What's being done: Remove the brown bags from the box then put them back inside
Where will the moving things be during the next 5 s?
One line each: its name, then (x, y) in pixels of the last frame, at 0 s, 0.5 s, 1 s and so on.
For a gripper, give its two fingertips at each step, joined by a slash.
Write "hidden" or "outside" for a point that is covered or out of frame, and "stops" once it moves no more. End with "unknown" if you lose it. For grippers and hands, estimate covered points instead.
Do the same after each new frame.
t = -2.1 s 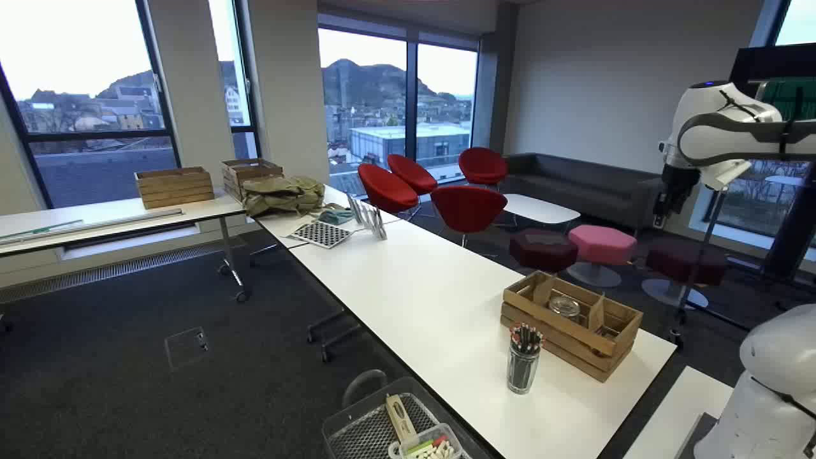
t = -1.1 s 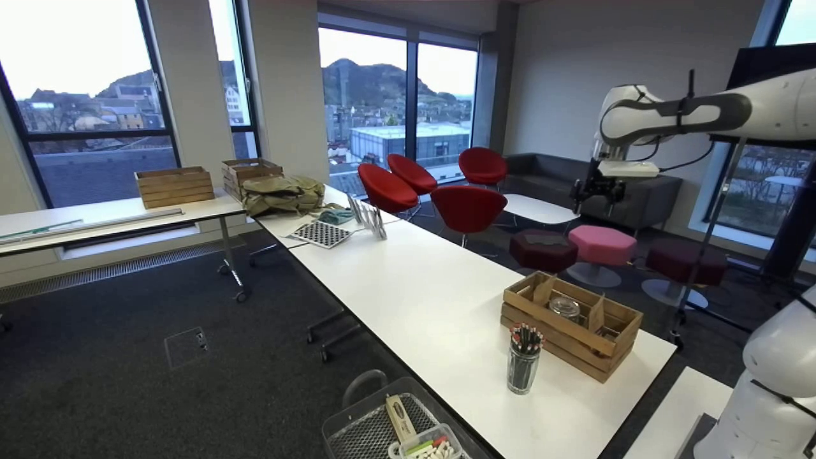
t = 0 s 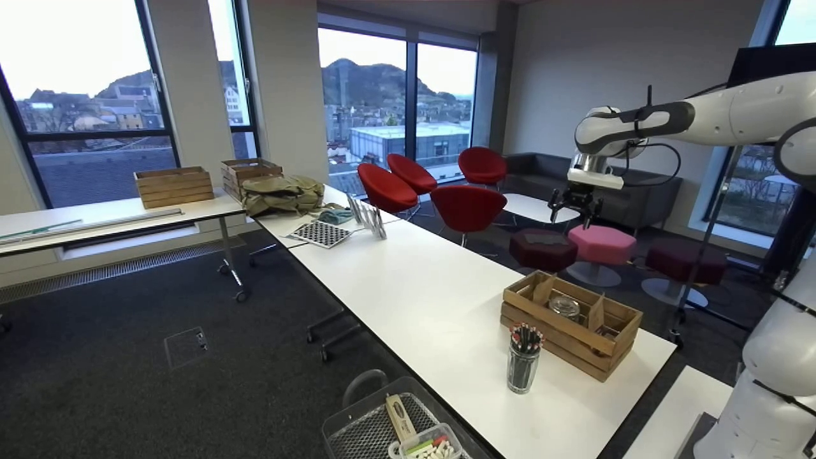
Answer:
brown paper bag: (541, 300) (541, 300) (541, 300) (541, 300) (538, 297) (532, 287) (527, 266) (507, 272) (506, 294) (513, 317) (523, 328)
gripper: (583, 229)/(554, 224) (575, 264)/(547, 258) (567, 276)/(540, 271) (557, 284)/(531, 280) (546, 287)/(535, 285) (540, 272)/(540, 272) (535, 241)/(534, 241) (515, 245)/(514, 245) (508, 285)/(508, 285) (506, 296)/(505, 296) (514, 279)/(496, 283)

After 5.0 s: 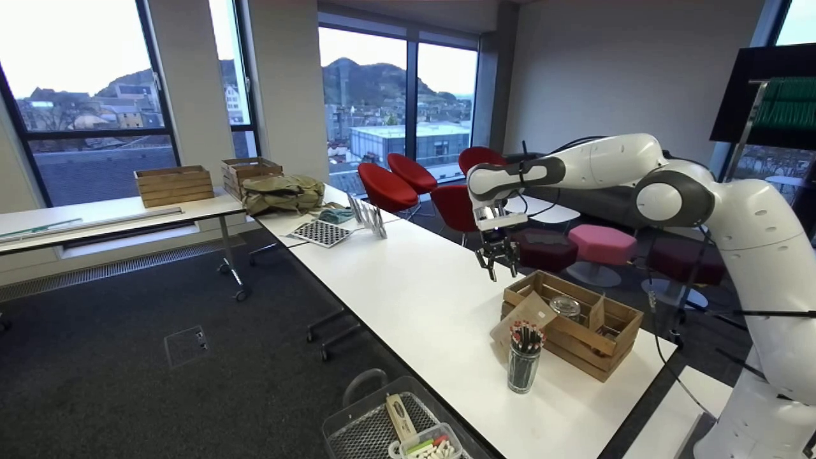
gripper: (514, 279)/(496, 283) (544, 241)/(517, 245) (581, 259)/(553, 264) (601, 287)/(573, 293) (618, 290)/(590, 295) (617, 295)/(585, 294) (615, 294)/(584, 288) (614, 300)/(586, 293) (613, 305)/(587, 299) (604, 311)/(593, 309) (607, 280)/(607, 280)

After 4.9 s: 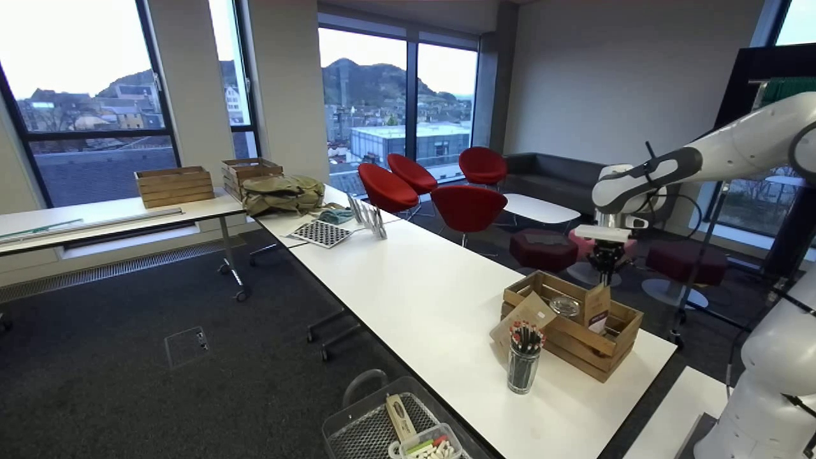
brown paper bag: (595, 312) (609, 289) (600, 289) (598, 313) (596, 336) (588, 345) (575, 345) (563, 344) stops
gripper: (605, 286)/(605, 286) (617, 254)/(617, 254) (611, 248)/(611, 248) (596, 265)/(595, 265) (592, 292)/(591, 292) (588, 312)/(588, 312) (566, 309)/(566, 309) (565, 303)/(555, 305) (578, 285)/(554, 292) (599, 264)/(574, 273) (595, 274)/(576, 284)

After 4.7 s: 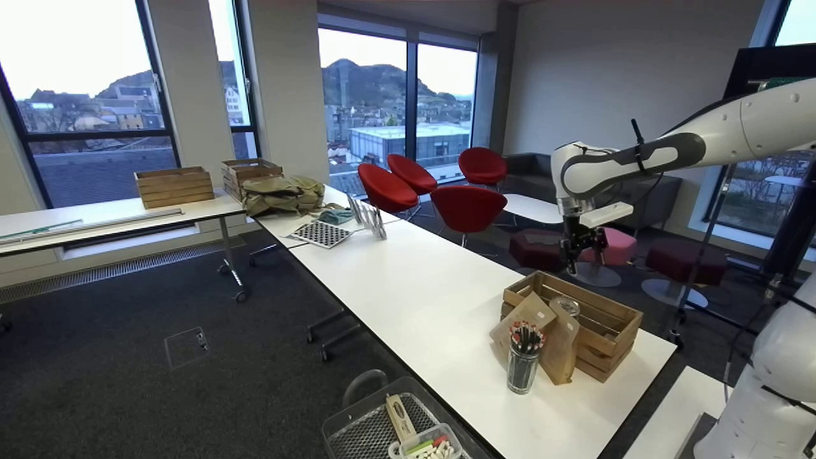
brown paper bag: (558, 344) (558, 344) (558, 344) (558, 344) (558, 344) (558, 344) (558, 344) (561, 331) (561, 313) (560, 287) (570, 278)
gripper: (599, 265)/(575, 274) (590, 278)/(573, 289) (582, 286)/(564, 296) (577, 293)/(557, 302) (572, 302)/(549, 309) (562, 313)/(551, 316) (556, 313)/(556, 313) (556, 309)/(556, 309) (558, 282)/(558, 282) (564, 255)/(563, 255) (575, 248)/(575, 248)

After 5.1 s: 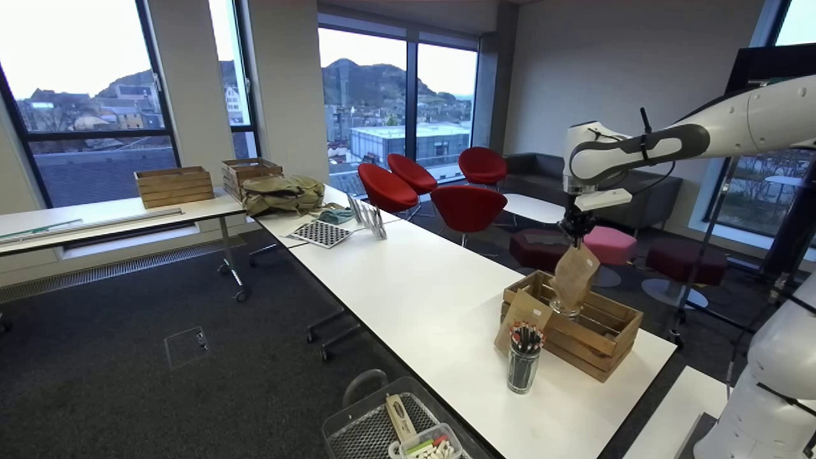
brown paper bag: (573, 278) (574, 283) (579, 295) (580, 293) (582, 292) (588, 292) (593, 297) (607, 312) (608, 323) stops
gripper: (577, 248)/(577, 248) (583, 252)/(583, 252) (589, 259)/(589, 259) (588, 263)/(588, 263) (594, 269)/(594, 269) (604, 269)/(604, 269) (608, 274)/(608, 274) (625, 286)/(625, 286) (633, 290)/(613, 287) (619, 281)/(584, 281) (600, 271)/(570, 278)

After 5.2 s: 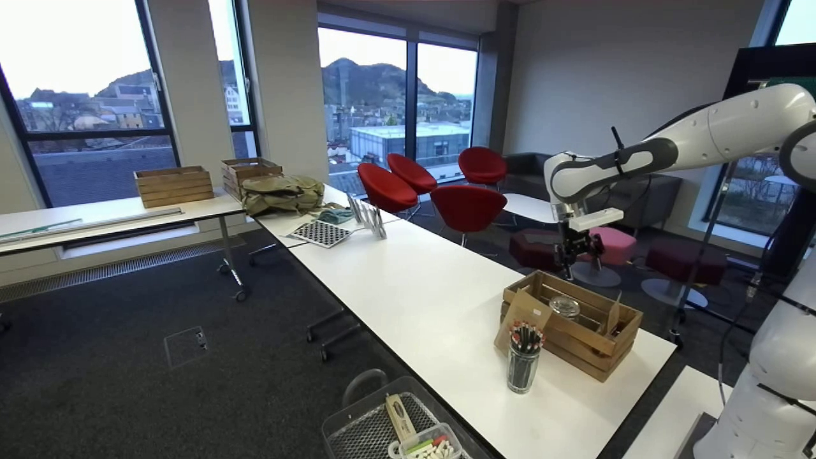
gripper: (597, 271)/(571, 280) (585, 269)/(569, 283) (566, 257)/(557, 273) (549, 256)/(543, 267) (548, 259)/(542, 269) (543, 277)/(536, 284) (534, 286)/(531, 294) (526, 295)/(524, 300) (526, 298)/(524, 302) stops

